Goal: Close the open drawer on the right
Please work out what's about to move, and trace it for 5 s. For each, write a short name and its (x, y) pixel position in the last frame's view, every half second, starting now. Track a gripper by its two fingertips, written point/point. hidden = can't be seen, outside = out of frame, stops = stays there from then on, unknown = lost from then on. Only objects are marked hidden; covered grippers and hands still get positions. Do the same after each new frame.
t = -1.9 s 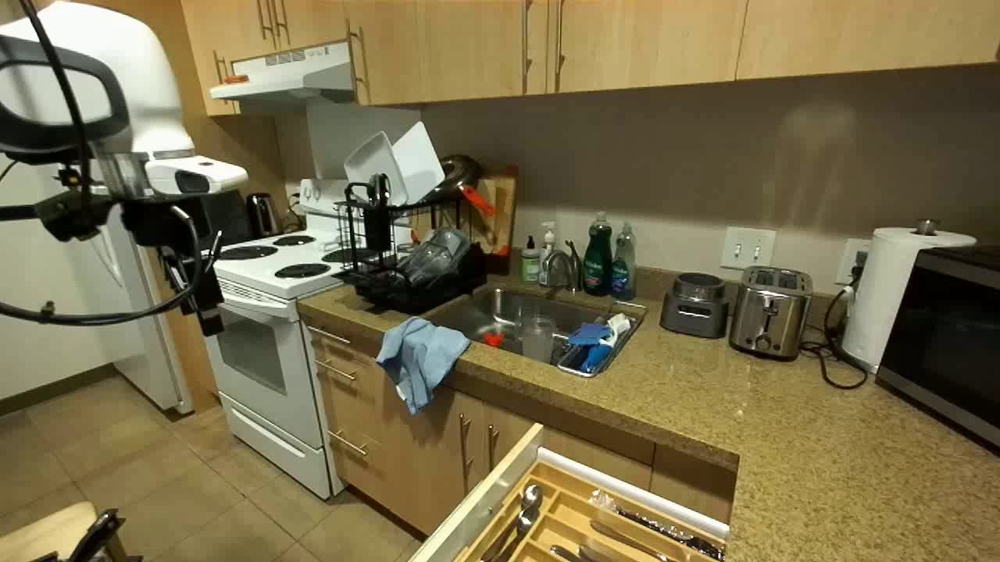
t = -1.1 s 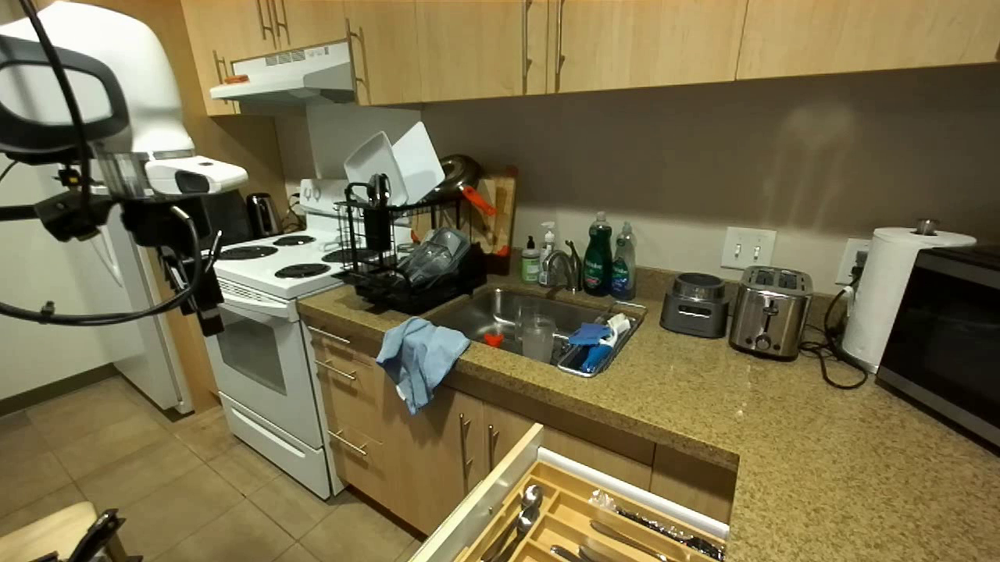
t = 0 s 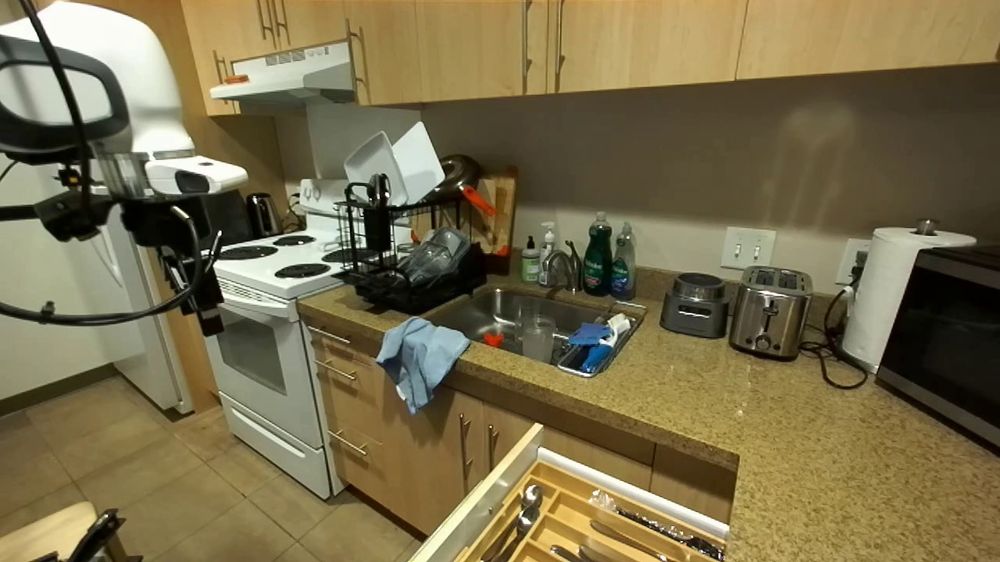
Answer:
gripper: (213, 333)/(193, 314) (234, 341)/(214, 323) (306, 334)/(282, 321) (388, 352)/(360, 341) (449, 365)/(416, 360) (458, 382)/(423, 385) (460, 409)/(422, 419) (464, 417)/(427, 435) (466, 424)/(431, 450) (477, 430)/(447, 464) (474, 429)/(449, 468)

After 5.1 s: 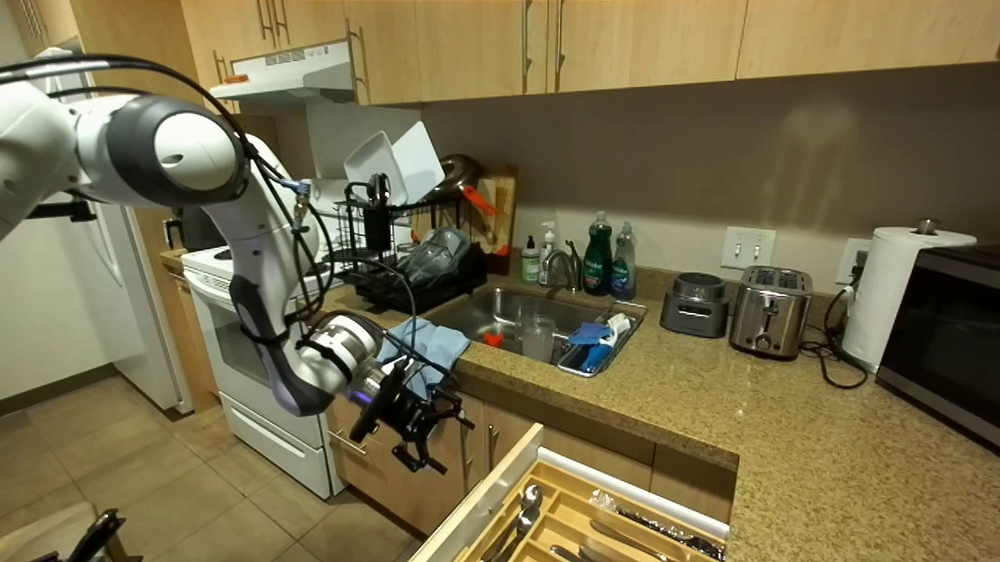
wooden cutlery drawer: (566, 512) (566, 512) (566, 512) (566, 512) (566, 512) (566, 512) (567, 512) (583, 514) (609, 517) (646, 522) (653, 523)
gripper: (473, 428)/(448, 469) (470, 435)/(448, 480) (460, 449)/(439, 495) (450, 471)/(431, 508) (442, 498)/(435, 511) (450, 512)/(450, 512) (459, 517)/(459, 518) (471, 524)/(471, 525) (512, 547)/(511, 548) outside outside

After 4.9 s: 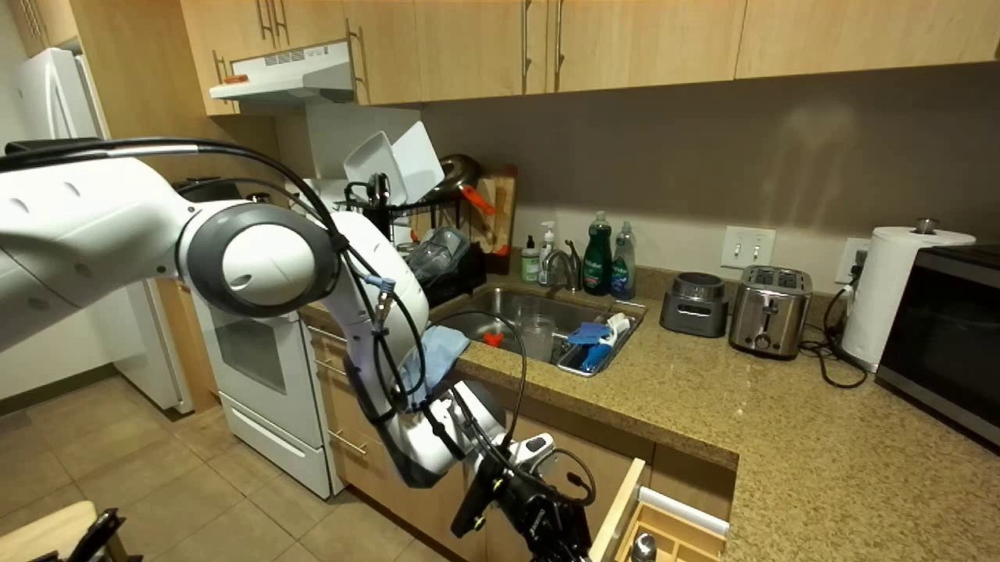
wooden cutlery drawer: (655, 523) (642, 521) (629, 519) (617, 517) (615, 518) (621, 519) (631, 520) (637, 521) (640, 522) (658, 523) (683, 529)
gripper: outside (557, 510)/(556, 510) (501, 483)/(501, 483) (484, 519)/(484, 519) (500, 551)/(500, 551) (509, 558)/(508, 559) outside outside outside outside outside

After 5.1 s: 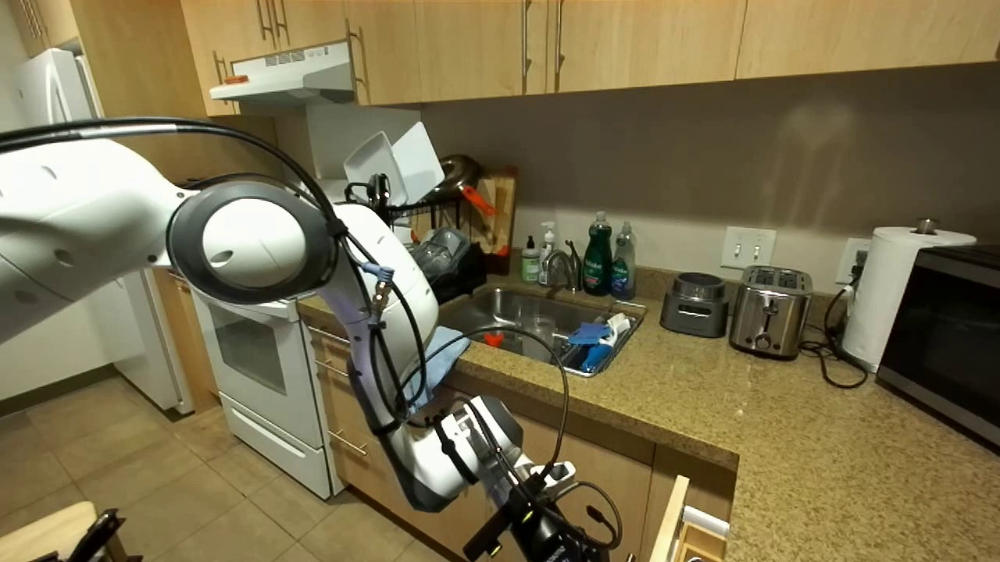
wooden cutlery drawer: (689, 531) (718, 533) hidden hidden hidden hidden hidden hidden hidden hidden hidden
gripper: outside outside outside (518, 560)/(517, 560) (413, 453)/(413, 453) (359, 369)/(359, 369) (349, 337)/(348, 336) (349, 320)/(349, 320) (350, 323)/(350, 323) (365, 325)/(350, 318) (399, 332)/(371, 320)

